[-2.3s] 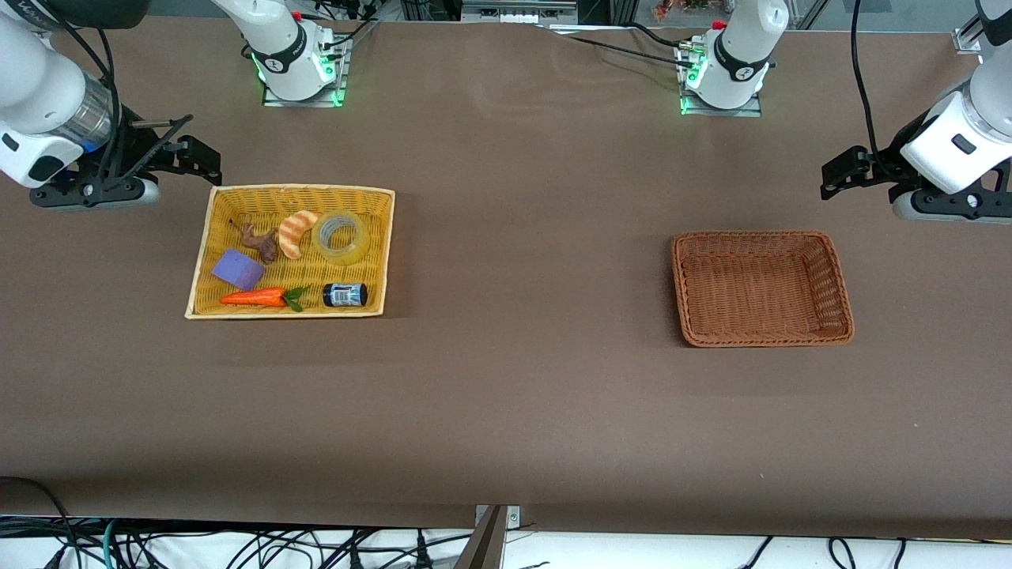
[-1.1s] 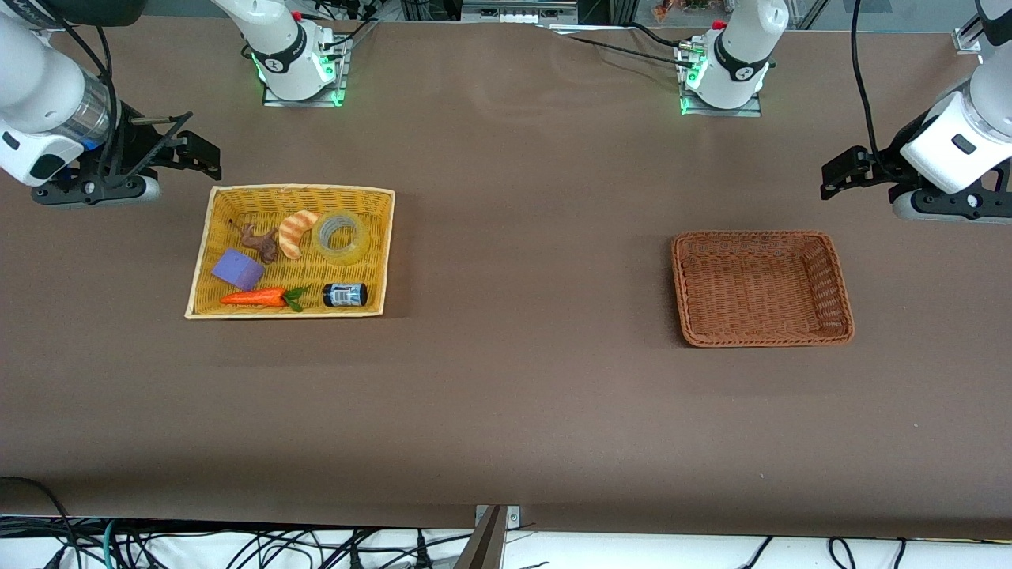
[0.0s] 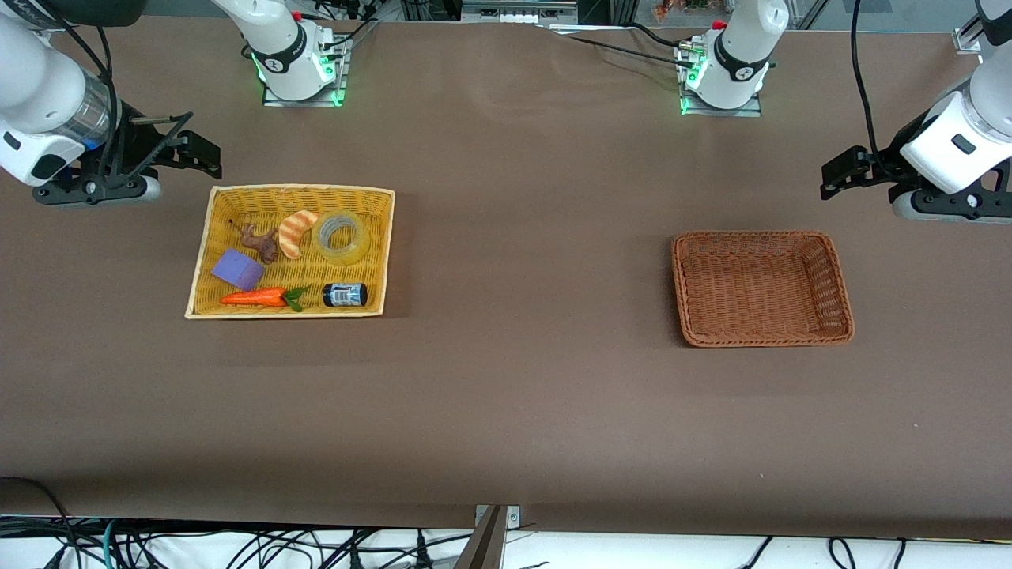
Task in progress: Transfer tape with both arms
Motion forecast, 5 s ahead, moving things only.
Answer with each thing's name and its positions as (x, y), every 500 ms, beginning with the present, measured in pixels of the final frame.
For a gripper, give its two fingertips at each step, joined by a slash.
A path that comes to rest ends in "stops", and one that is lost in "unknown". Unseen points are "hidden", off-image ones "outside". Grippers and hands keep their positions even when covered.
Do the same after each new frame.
yellow tape roll: (340, 237) (340, 237) (340, 237) (340, 237) (340, 237) (341, 241) (362, 245) (441, 239) (528, 224) (535, 229) (538, 232)
robot's right gripper: (159, 179)/(217, 174) (176, 193)/(231, 188) (268, 250)/(312, 244) (293, 248)/(333, 242) (300, 243)/(335, 238) (316, 242)/(325, 240) (317, 251)/(327, 249) (418, 238)/(428, 237) (500, 220)/(509, 221) (512, 228)/(521, 229) (504, 232)/(532, 236)

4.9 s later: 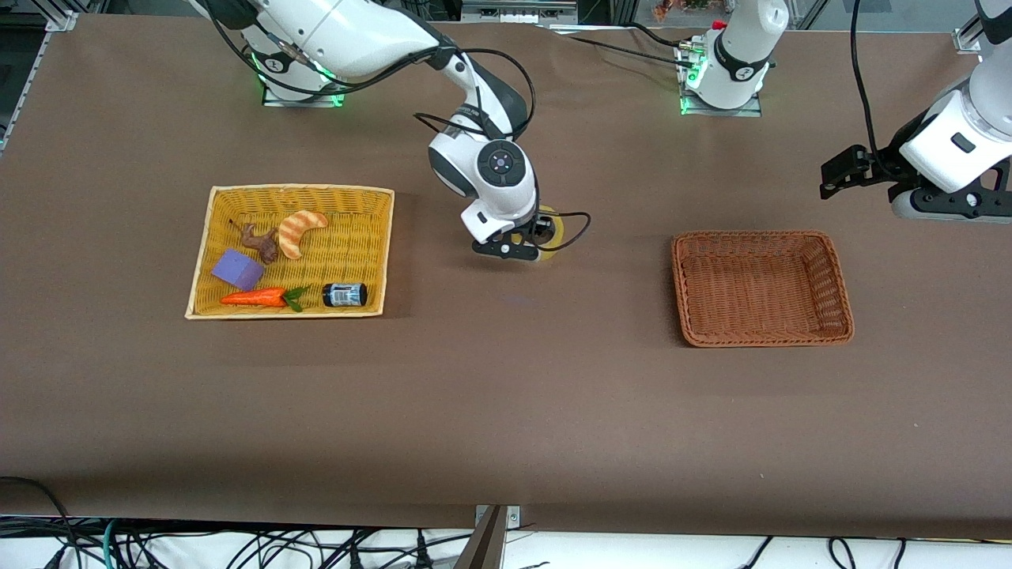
yellow tape roll: (538, 232) (538, 232) (538, 232) hidden hidden hidden hidden hidden hidden (734, 284) (736, 283)
robot's left gripper: (825, 192)/(887, 195) (809, 192)/(869, 197) (657, 215)/(706, 228) (552, 212)/(596, 223) (537, 231)/(572, 243) (550, 240)/(562, 245) (573, 236)/(582, 240) (691, 256)/(702, 259) (753, 286)/(763, 291) (745, 285)/(774, 301) (770, 253)/(824, 277)
robot's right gripper: (508, 232)/(530, 235) (409, 225)/(458, 232) (205, 187)/(264, 181) (181, 192)/(239, 183) (172, 193)/(230, 185) stops

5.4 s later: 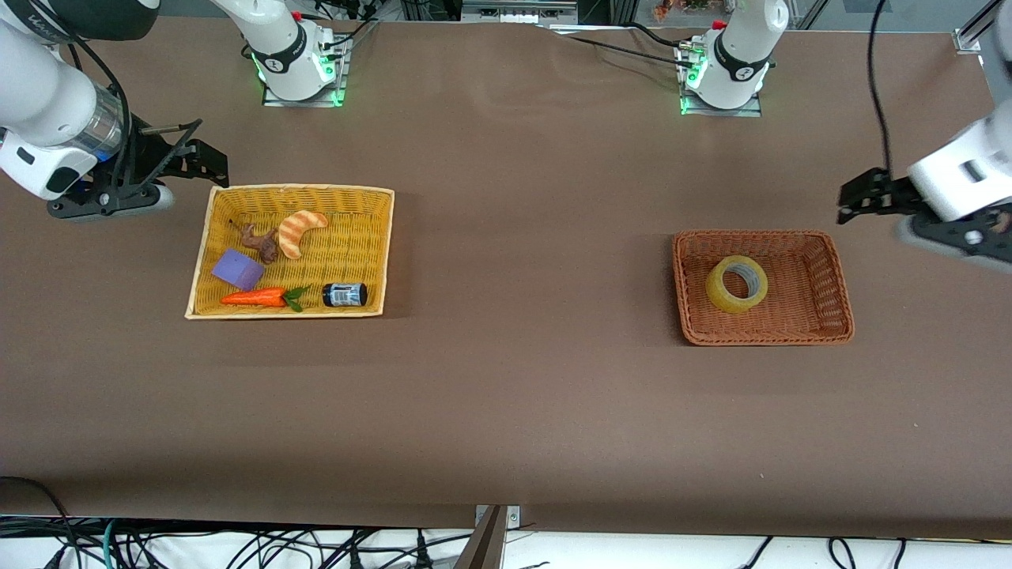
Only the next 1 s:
robot's left gripper: (843, 217)/(907, 236) (832, 208)/(893, 219) (832, 199)/(892, 210)

